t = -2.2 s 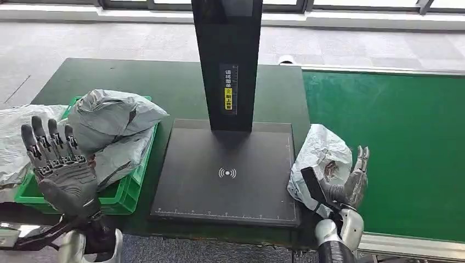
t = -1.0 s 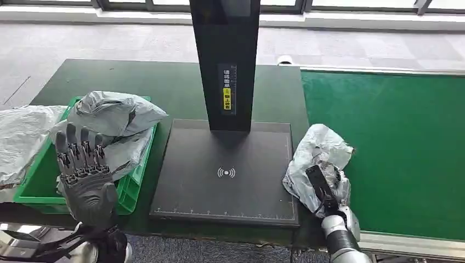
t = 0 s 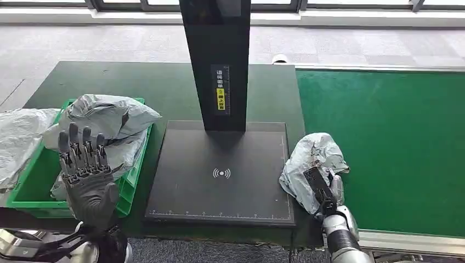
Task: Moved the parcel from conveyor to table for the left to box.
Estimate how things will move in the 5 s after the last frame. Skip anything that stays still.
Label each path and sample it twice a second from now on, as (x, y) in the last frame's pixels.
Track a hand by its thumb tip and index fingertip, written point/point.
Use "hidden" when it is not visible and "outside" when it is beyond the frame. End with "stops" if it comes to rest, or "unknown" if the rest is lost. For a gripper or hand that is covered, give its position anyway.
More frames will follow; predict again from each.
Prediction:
grey plastic parcel with red print: (313, 175) (336, 142) (316, 126) (281, 121) (233, 140) (223, 145) (214, 157) (209, 174) stops
left robot hand: (113, 185)/(100, 135) (118, 187)/(107, 137) (124, 188)/(115, 138) (129, 189)/(122, 139) (132, 187)/(122, 139) (131, 186)/(120, 138) (128, 186)/(117, 137) (127, 186)/(117, 137) (140, 183)/(121, 136) (173, 174)/(129, 135) (217, 185)/(187, 145)
right robot hand: (319, 169)/(330, 171) (333, 157)/(352, 155) (315, 150)/(335, 142) (281, 147)/(301, 135) (233, 156)/(245, 142) (224, 161)/(236, 141) (216, 170)/(238, 130) (212, 177)/(238, 128) (224, 168)/(256, 122) (253, 147)/(299, 107) (283, 142)/(349, 102)

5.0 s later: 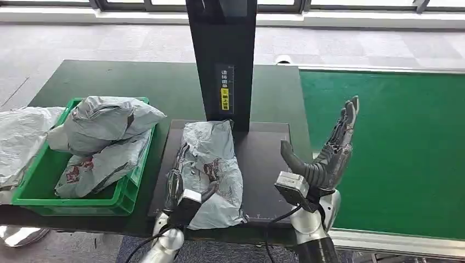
grey plastic parcel with red print: (211, 174) (214, 175) (217, 176) (219, 177) (219, 181) (192, 168) (111, 130) (82, 121) (55, 137) (42, 144) (44, 145)
left robot hand: (217, 185)/(187, 145) (221, 184)/(198, 154) (225, 184)/(209, 164) (228, 184)/(217, 172) (228, 185)/(218, 173) (205, 177)/(197, 165) (132, 150)/(132, 139) (102, 146)/(104, 136) (51, 149)/(52, 138) (28, 144)/(23, 135) (40, 141)/(29, 131)
right robot hand: (283, 142)/(349, 102) (286, 141)/(353, 103) (289, 141)/(358, 103) (290, 140)/(361, 103) (290, 141)/(360, 104) (290, 142)/(358, 106) (291, 144)/(359, 109) (291, 145)/(359, 109) (295, 144)/(365, 110) stops

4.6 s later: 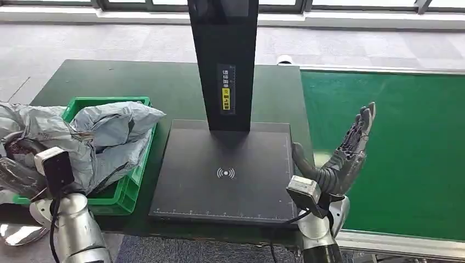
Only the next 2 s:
grey plastic parcel with red print: (40, 145) (45, 145) (52, 145) (57, 149) (56, 154)
left robot hand: (25, 142)/(19, 134) (44, 140)/(32, 131) (50, 147)/(1, 141) (42, 154)/(0, 154) outside
right robot hand: (296, 144)/(367, 110) (296, 144)/(366, 110) (292, 145)/(360, 111) (289, 146)/(355, 111) (290, 146)/(355, 112)

